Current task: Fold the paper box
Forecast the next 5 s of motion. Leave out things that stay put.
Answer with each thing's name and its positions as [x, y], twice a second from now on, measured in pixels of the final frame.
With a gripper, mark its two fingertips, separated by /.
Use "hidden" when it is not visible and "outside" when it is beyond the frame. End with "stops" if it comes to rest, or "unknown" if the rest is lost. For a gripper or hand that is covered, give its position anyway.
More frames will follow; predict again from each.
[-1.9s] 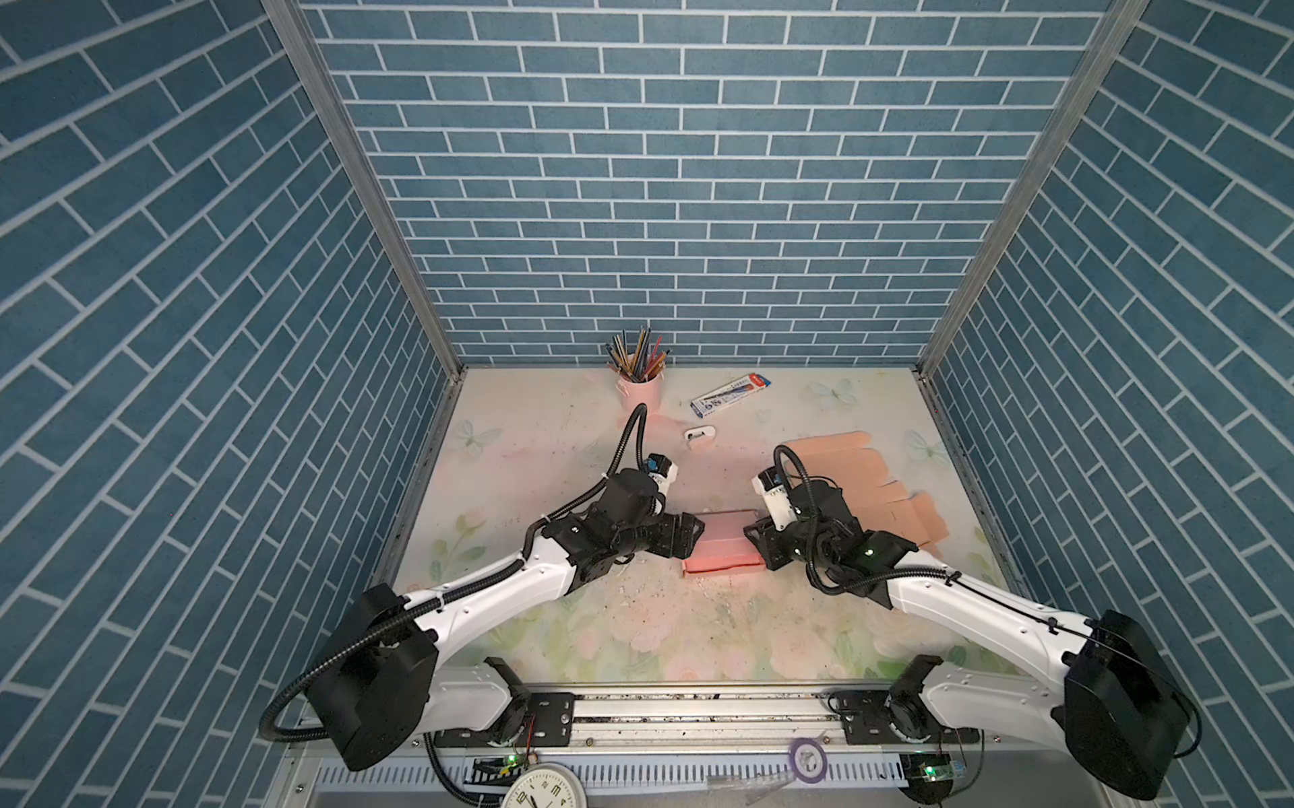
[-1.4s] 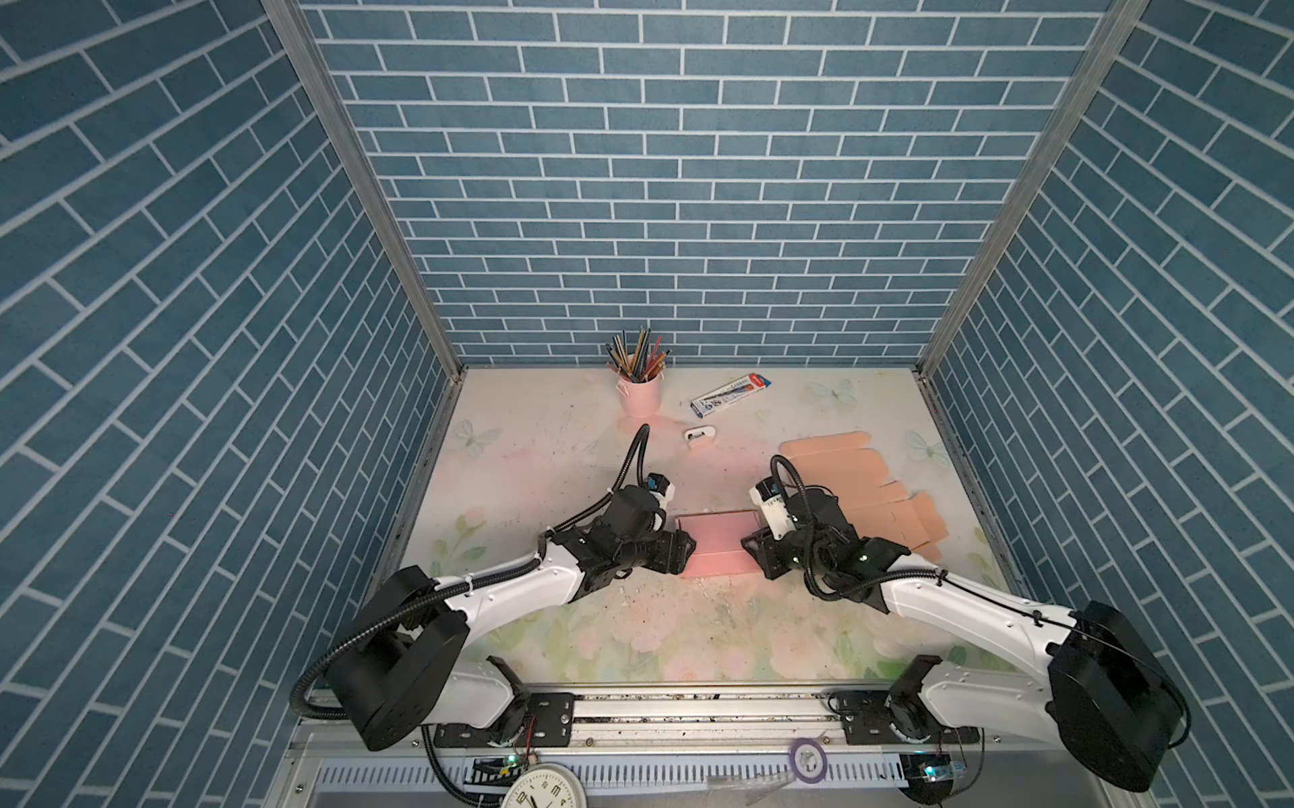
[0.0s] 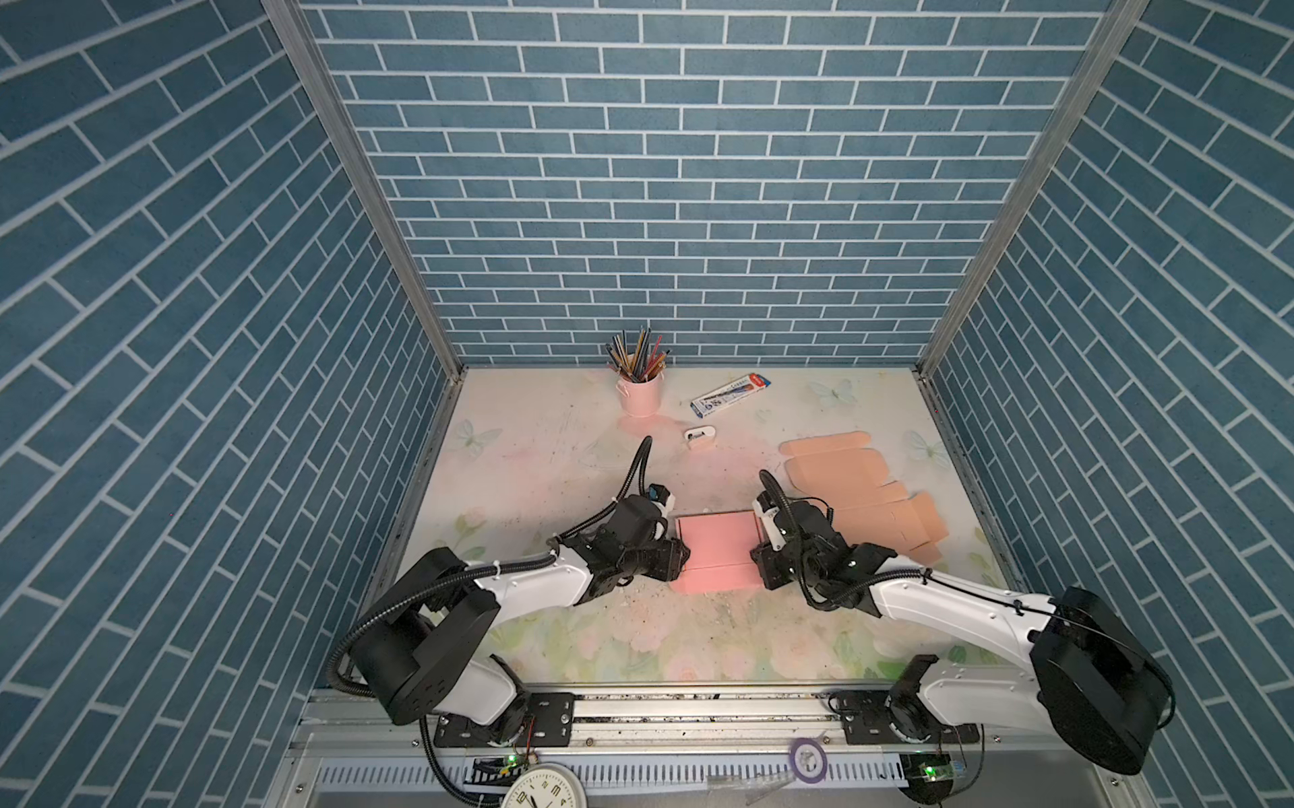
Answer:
robot's left gripper: [663, 547]/[688, 553] [664, 547]/[687, 554] [668, 548]/[688, 554] [671, 549]/[689, 554] [662, 548]/[678, 552] [645, 549]/[668, 554] [641, 555]/[668, 563] [646, 572]/[673, 581] [651, 579]/[676, 587] stops
robot's right gripper: [752, 555]/[762, 551] [758, 544]/[775, 540] [755, 547]/[777, 543] [743, 553]/[763, 550] [728, 562]/[747, 557] [730, 559]/[753, 554] [732, 570]/[757, 564] [731, 586]/[756, 580] [723, 594]/[748, 587] stops

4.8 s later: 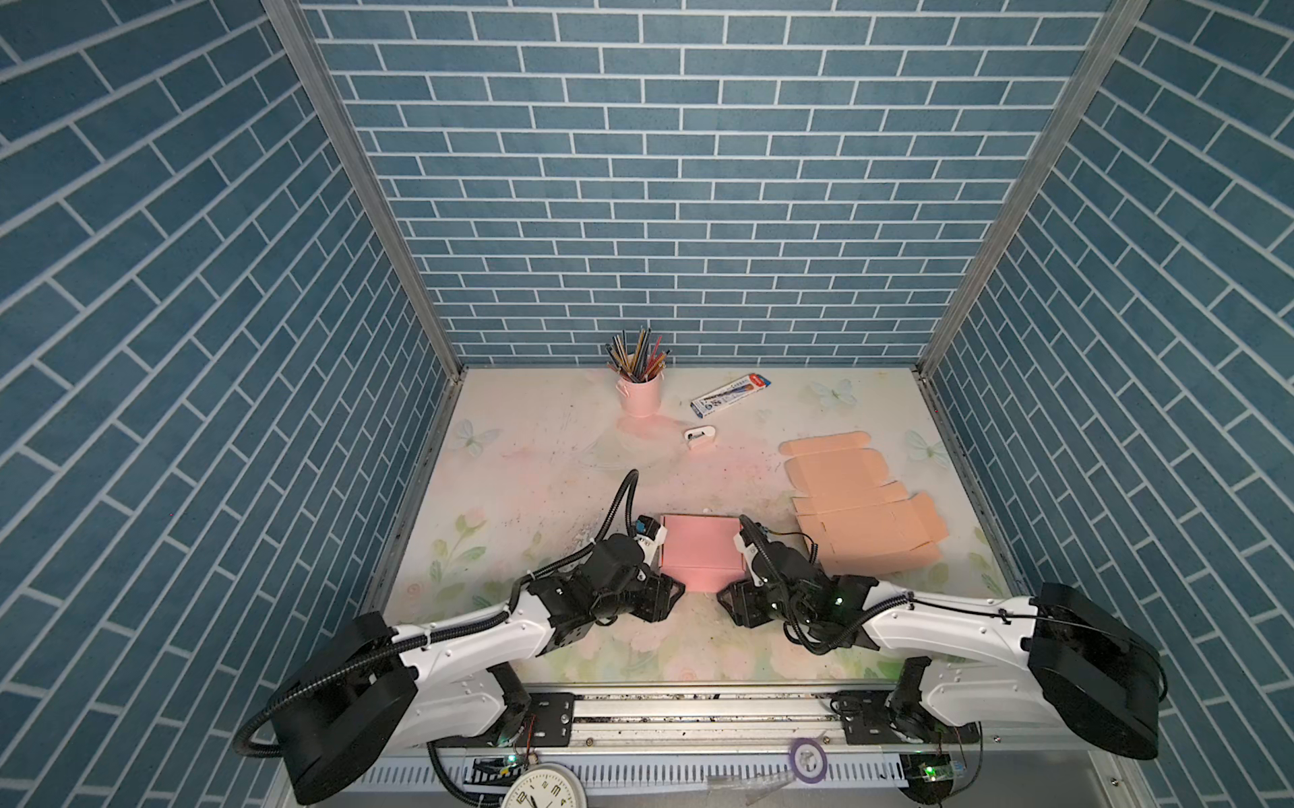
robot's left gripper: [660, 580]/[684, 590] [661, 579]/[684, 588] [646, 567]/[672, 575] [653, 573]/[678, 582] [656, 571]/[681, 581] [645, 566]/[672, 574] [656, 575]/[683, 585] [656, 574]/[678, 582] [657, 572]/[675, 579] [645, 563]/[677, 572] [659, 521]/[691, 527]

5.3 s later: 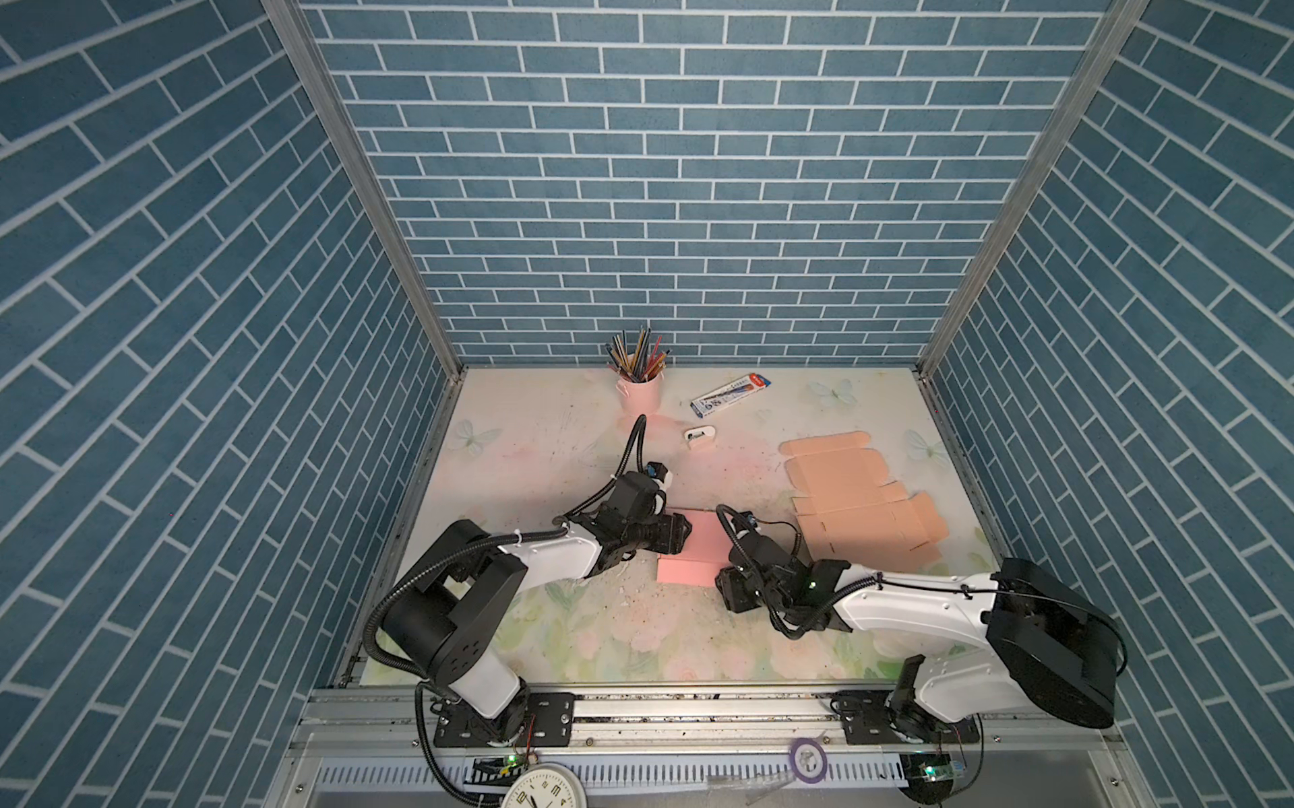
robot's left gripper: [662, 523]/[690, 529] [663, 524]/[689, 530] [655, 544]/[682, 550] [657, 517]/[688, 523] [669, 481]/[698, 484] [669, 501]/[696, 504] [668, 516]/[694, 521] [670, 542]/[695, 547] [674, 554]/[697, 559] [672, 564]/[696, 569] [667, 563]/[694, 569]

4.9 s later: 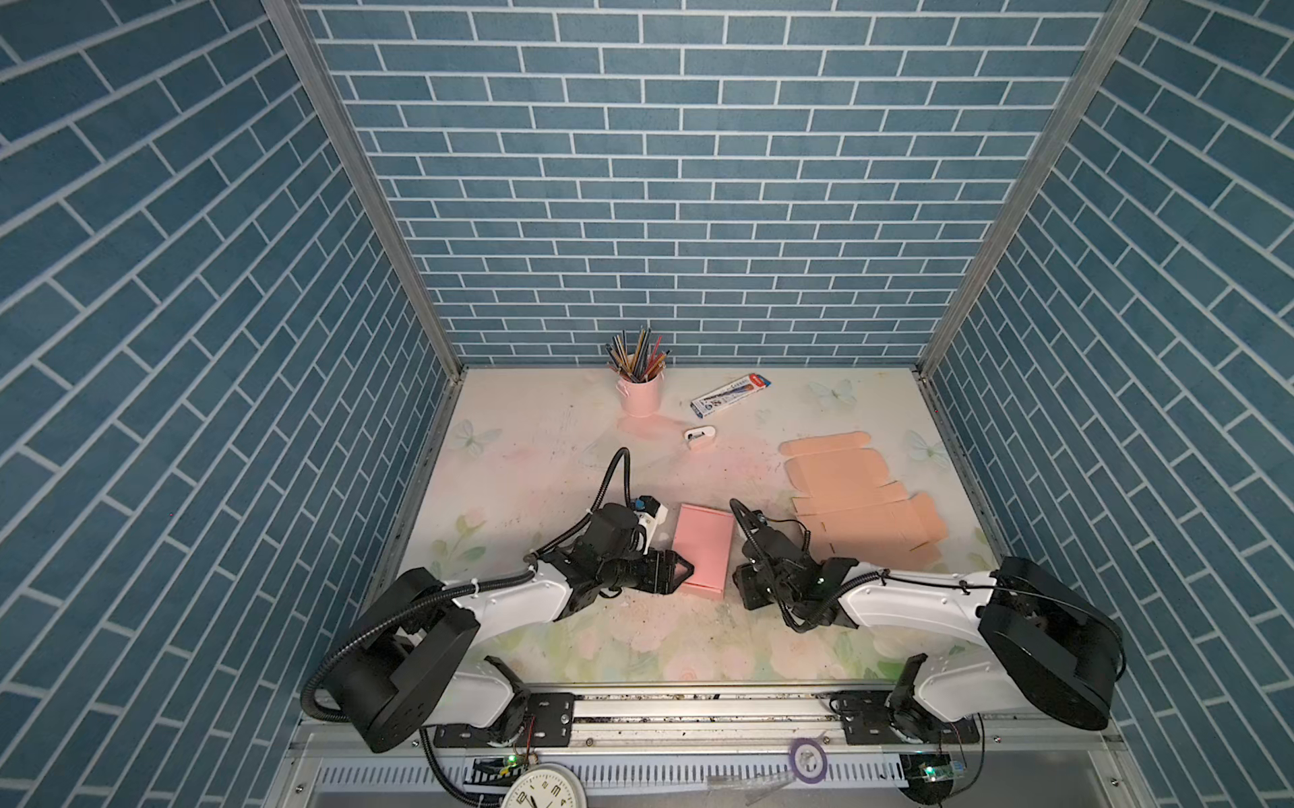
robot's left gripper: [666, 565]/[693, 570] [666, 575]/[692, 581] [670, 581]/[695, 586] [668, 583]/[695, 588] [653, 558]/[683, 561] [661, 528]/[690, 529] [673, 526]/[698, 527] [685, 527]/[708, 528] [684, 525]/[708, 527] [657, 519]/[687, 524] [652, 563]/[685, 576]
robot's right gripper: [735, 578]/[752, 573] [731, 585]/[747, 580] [727, 585]/[743, 580] [731, 589]/[747, 584] [758, 574]/[762, 573] [750, 551]/[750, 551] [744, 544]/[744, 544] [737, 539]/[738, 539] [738, 545]/[738, 545] [739, 551]/[753, 548] [719, 519]/[746, 513]

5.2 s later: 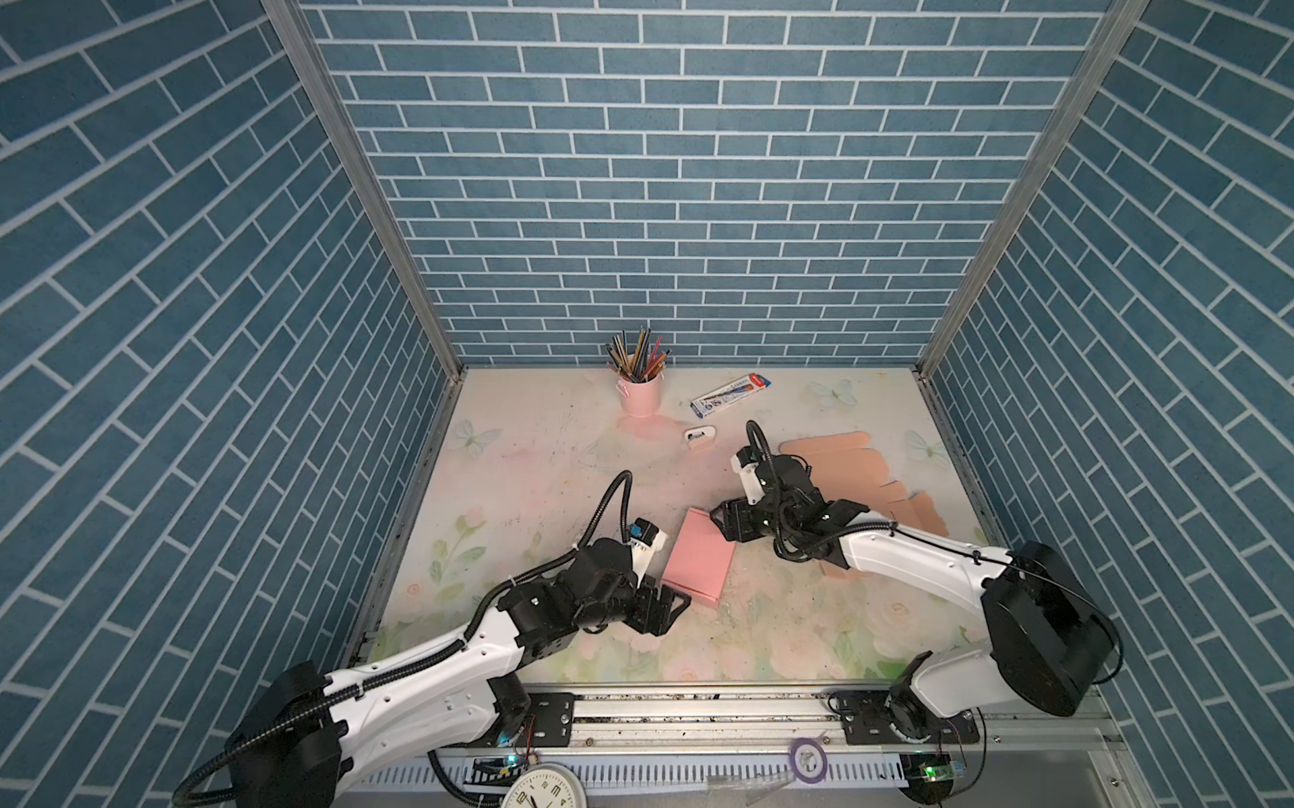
pink paper box: [702, 555] [702, 555] [702, 555] [699, 550] [695, 543] [687, 535] [675, 507] [667, 487] stops
robot's left gripper: [656, 583]/[689, 600] [671, 605]/[704, 625] [675, 598]/[708, 615] [670, 584]/[702, 595] [662, 571]/[692, 577] [651, 552]/[679, 554] [641, 520]/[667, 518] [631, 490]/[656, 486] [630, 477]/[654, 473] [629, 474]/[653, 470] [619, 475]/[650, 467]
robot's right gripper: [712, 514]/[740, 507] [702, 514]/[727, 508] [701, 518]/[721, 512] [706, 528]/[725, 522] [711, 533]/[730, 528] [705, 525]/[724, 520] [693, 501]/[712, 497] [685, 485]/[704, 483] stops

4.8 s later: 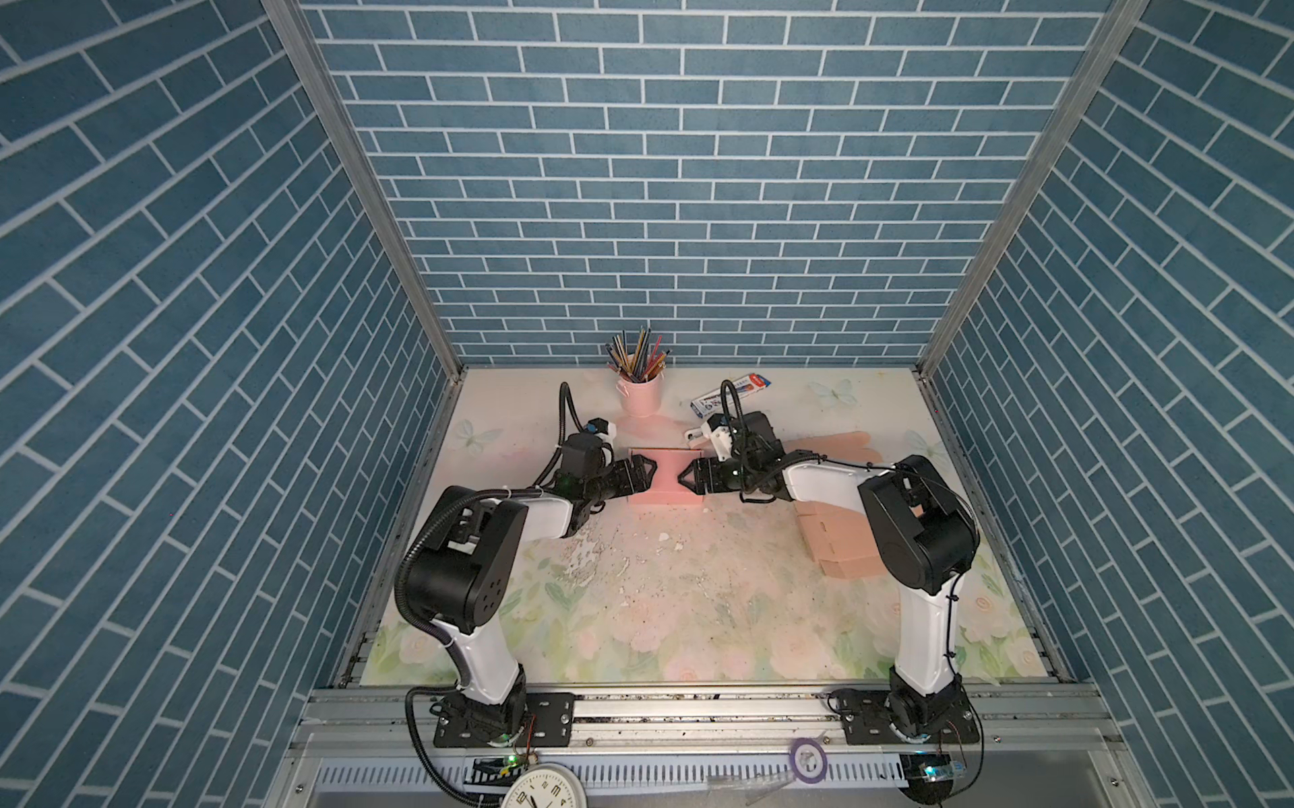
flat peach cardboard box blank: [861, 503] [861, 503] [861, 503] [861, 503] [861, 503] [861, 503] [861, 503] [861, 503] [863, 507] [830, 497] [773, 490]
robot's left gripper: [623, 471]/[655, 464] [614, 468]/[646, 461] [620, 487]/[653, 483] [659, 513]/[693, 520] [666, 538]/[700, 551] [662, 547]/[695, 562] [664, 552]/[696, 566] [663, 550]/[696, 564] [661, 551]/[695, 564] [654, 547]/[687, 557] [632, 529]/[662, 531]
robot's right gripper: [679, 479]/[704, 477] [691, 476]/[720, 473] [722, 502]/[753, 498] [765, 530]/[799, 526] [785, 543]/[820, 541] [791, 554]/[818, 553] [796, 541]/[811, 539] [804, 542]/[810, 541] [809, 539]/[811, 539] [802, 533]/[802, 533] [768, 528]/[769, 528]

